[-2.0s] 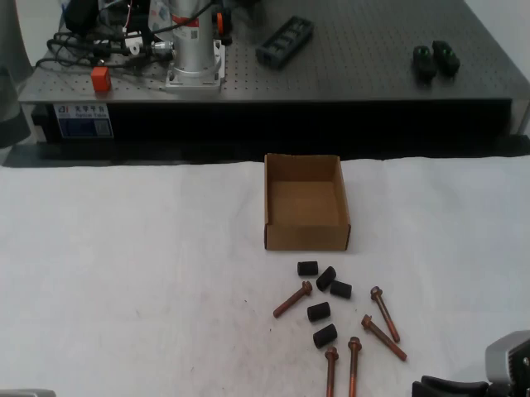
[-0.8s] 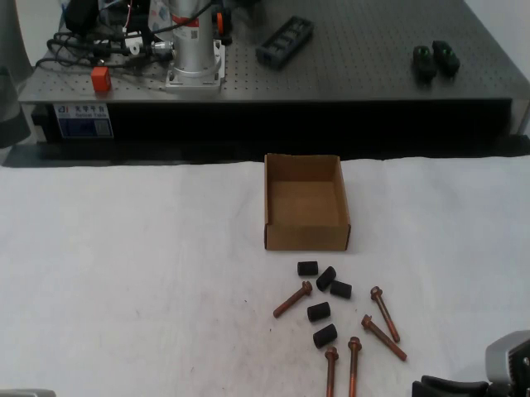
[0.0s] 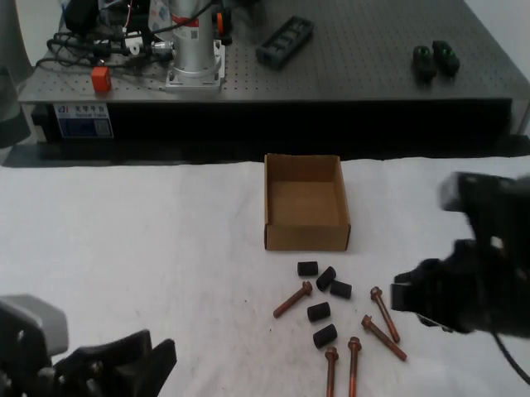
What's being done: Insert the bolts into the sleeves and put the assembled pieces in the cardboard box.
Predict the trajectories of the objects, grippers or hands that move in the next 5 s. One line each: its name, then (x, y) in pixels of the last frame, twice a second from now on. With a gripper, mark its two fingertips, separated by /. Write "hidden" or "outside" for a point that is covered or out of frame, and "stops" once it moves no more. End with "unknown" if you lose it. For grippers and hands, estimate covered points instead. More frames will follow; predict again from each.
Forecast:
copper bolt: (385, 313) (385, 313) (385, 314) (388, 303) (411, 271) (455, 351) (460, 380) (455, 382) (441, 347) (375, 174) (350, 155)
black sleeve: (319, 312) (319, 312) (319, 312) (319, 312) (319, 312) (319, 312) hidden hidden (325, 279) (329, 244) (332, 225)
left gripper: (146, 335)/(171, 345) (172, 336)/(197, 349) (176, 341)/(200, 354) (187, 332)/(209, 347) (232, 291)/(247, 306) (291, 298)/(306, 314) (307, 312)/(324, 330) (313, 309)/(322, 323) (320, 272)/(330, 286) (327, 238)/(339, 253) (331, 223)/(343, 239)
right gripper: (419, 315)/(431, 306) (372, 301)/(393, 294) (379, 314)/(394, 306) (382, 304)/(392, 299) (404, 267)/(414, 263) (445, 337)/(455, 332) (451, 364)/(461, 358) (448, 368)/(458, 362) (430, 339)/(440, 333) (367, 163)/(378, 158) (342, 143)/(353, 138)

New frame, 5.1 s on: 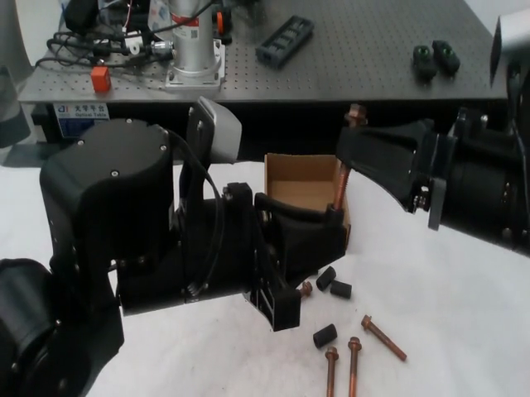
copper bolt: (347, 160) (337, 187) (316, 223) (308, 131) (318, 161) (328, 191) (332, 203) (332, 203) hidden hidden (332, 203)
copper bolt: (383, 337) (383, 337) (383, 337) (383, 337) (383, 337) (383, 337) (383, 337) (422, 314) (460, 347) (464, 358) (435, 280)
black sleeve: (333, 222) (331, 224) (319, 207) (309, 121) (318, 152) (327, 183) (330, 196) (330, 196) hidden hidden hidden
left gripper: (331, 222)/(344, 237) (329, 222)/(342, 236) (319, 205)/(331, 217) (302, 117)/(316, 123) (301, 134)/(318, 138) (300, 150)/(320, 154) (266, 79)/(289, 85) (289, 194)/(310, 203) (316, 331)/(332, 353) (319, 329)/(329, 344) (315, 273)/(325, 287)
right gripper: (340, 147)/(350, 142) (340, 165)/(350, 157) (349, 172)/(355, 158) (449, 302)/(454, 289) (419, 319)/(430, 308) (389, 337)/(406, 327) (376, 344)/(388, 337) (415, 311)/(425, 306) (452, 337)/(462, 332) (455, 347)/(465, 342) (426, 265)/(436, 259)

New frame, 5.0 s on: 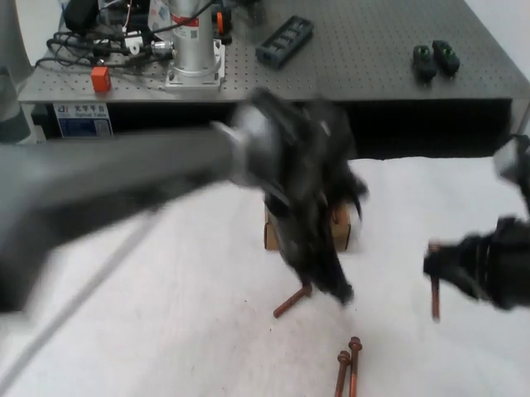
copper bolt: (435, 280) (378, 177) (348, 180) (342, 197) (339, 202) (314, 141) (309, 172) (310, 199) (313, 204) stops
copper bolt: (354, 369) (354, 369) (354, 369) (354, 369) (354, 369) (354, 369) (354, 369) (347, 368) (335, 368) (327, 368) (325, 369)
copper bolt: (340, 380) (340, 380) (340, 380) (340, 380) (340, 380) (340, 380) (340, 380) (334, 379) (323, 377) (315, 377) (306, 374)
black sleeve: hidden (338, 244) (339, 248) (338, 238) (336, 217) (314, 136) (310, 162) (312, 190) (315, 199) (316, 204) (316, 204)
left gripper: (315, 273)/(325, 287) (317, 226)/(329, 240) (336, 240)/(349, 255) (335, 230)/(348, 245) (333, 211)/(346, 225) (311, 130)/(324, 139) (304, 160)/(318, 166) (291, 168)/(309, 174) (271, 141)/(294, 148) (248, 151)/(273, 158) (230, 198)/(251, 200)
right gripper: (426, 265)/(436, 259) (371, 162)/(381, 156) (341, 161)/(352, 155) (334, 179)/(345, 171) (330, 188)/(342, 177) (389, 244)/(396, 230) (407, 350)/(418, 336) (392, 390)/(407, 380) (365, 381)/(381, 375) (342, 374)/(361, 370) (323, 367)/(344, 364)

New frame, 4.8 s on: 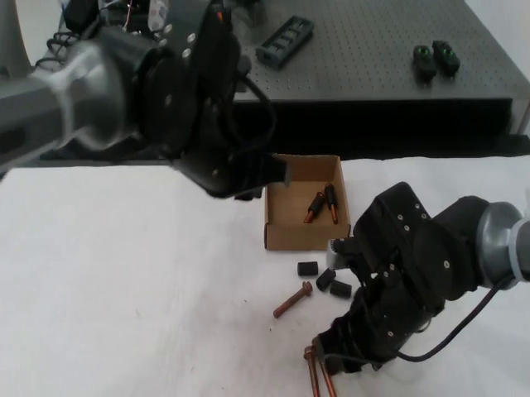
copper bolt: (325, 369) (325, 368) (326, 368) (327, 368) (331, 366) (337, 363) (389, 361) (471, 358) (487, 365) stops
copper bolt: (314, 377) (294, 369) stops
black sleeve: (326, 278) (326, 278) (326, 278) (326, 278) (326, 278) (326, 278) (326, 278) (326, 278) (326, 278) (334, 287) (340, 293)
black sleeve: (340, 289) hidden (340, 289) (340, 289) hidden hidden hidden (340, 289) (340, 289) (346, 301) (349, 309)
left gripper: (233, 191)/(254, 196) (227, 208)/(247, 206) (227, 209)/(247, 207) (227, 208)/(247, 205) (229, 209)/(250, 205) (233, 211)/(255, 206) (267, 225)/(288, 226) (323, 247)/(339, 259) (320, 250)/(333, 262) (318, 268)/(335, 281) (325, 275)/(343, 289)
right gripper: (333, 371)/(354, 367) (309, 361)/(329, 358) (320, 359)/(340, 356) (327, 380)/(346, 375) (331, 381)/(347, 375) (333, 368)/(345, 362) (383, 357)/(394, 353) (464, 349)/(476, 345) (479, 355)/(491, 351) stops

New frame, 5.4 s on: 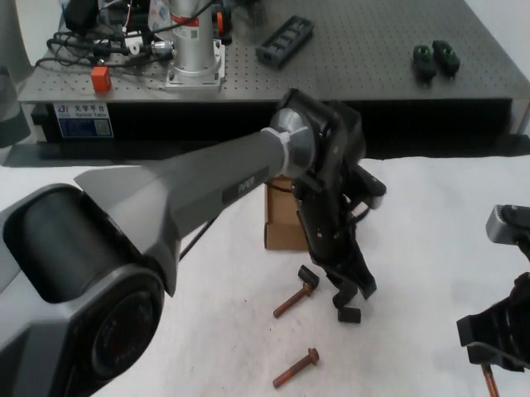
copper bolt: (486, 367) (482, 367) (482, 367) (435, 225) (393, 113) (378, 117) (362, 121) (364, 103) (361, 116) (328, 121) (307, 138)
black sleeve: (344, 298) (344, 298) (343, 299) (343, 247) (344, 203) (343, 195) (343, 186) (346, 175) (350, 174) (325, 137) (309, 127)
left gripper: (331, 278)/(349, 294) (335, 282)/(352, 299) (334, 292)/(347, 307) (337, 240)/(350, 254) (339, 197)/(353, 209) (339, 188)/(352, 201) (339, 180)/(352, 193) (343, 169)/(355, 182) (346, 168)/(359, 182) (322, 132)/(336, 143) (304, 124)/(318, 132)
right gripper: (478, 357)/(489, 353) (474, 357)/(485, 353) (474, 357)/(485, 353) (429, 208)/(440, 203) (389, 89)/(401, 84) (372, 94)/(384, 88) (355, 98)/(367, 93) (357, 78)/(369, 72) (355, 92)/(366, 86) (375, 138)/(384, 125) (405, 232)/(412, 214)

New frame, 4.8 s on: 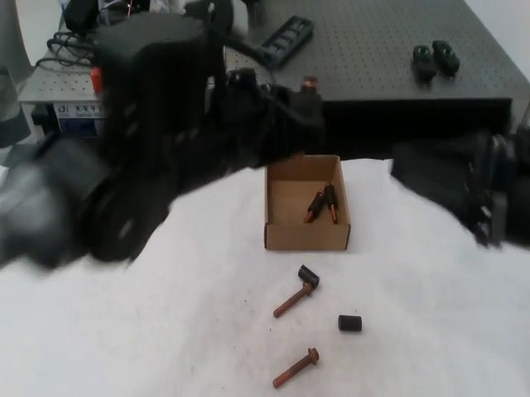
copper bolt: (304, 122) (311, 164) (309, 179) (307, 193) (306, 205) hidden hidden hidden hidden (306, 205) hidden
copper bolt: (296, 368) (296, 368) (296, 368) (296, 368) (296, 368) (296, 368) (294, 369) (291, 372) (291, 371) (303, 232) (326, 196)
black sleeve: (306, 109) (312, 155) (311, 171) (309, 187) (308, 199) hidden hidden hidden hidden (308, 199) hidden
black sleeve: (350, 323) (350, 323) hidden hidden hidden (435, 305) (442, 304) (448, 310) (450, 314) (388, 335) (333, 265)
left gripper: (303, 104)/(318, 114) (305, 154)/(318, 159) (278, 171)/(293, 178) (251, 189)/(269, 197) (237, 222)/(257, 232) (277, 319)/(293, 332) (292, 362)/(305, 377) (290, 371)/(301, 386) (289, 366)/(296, 377) (300, 215)/(309, 222) (327, 176)/(337, 184)
right gripper: (392, 169)/(398, 150) (424, 326)/(433, 311) (397, 328)/(405, 313) (370, 331)/(377, 316) (358, 331)/(366, 317) (410, 321)/(422, 311) (438, 317)/(451, 309) (443, 323)/(457, 315) (445, 327)/(459, 318) (379, 354)/(391, 342) (322, 284)/(332, 270)

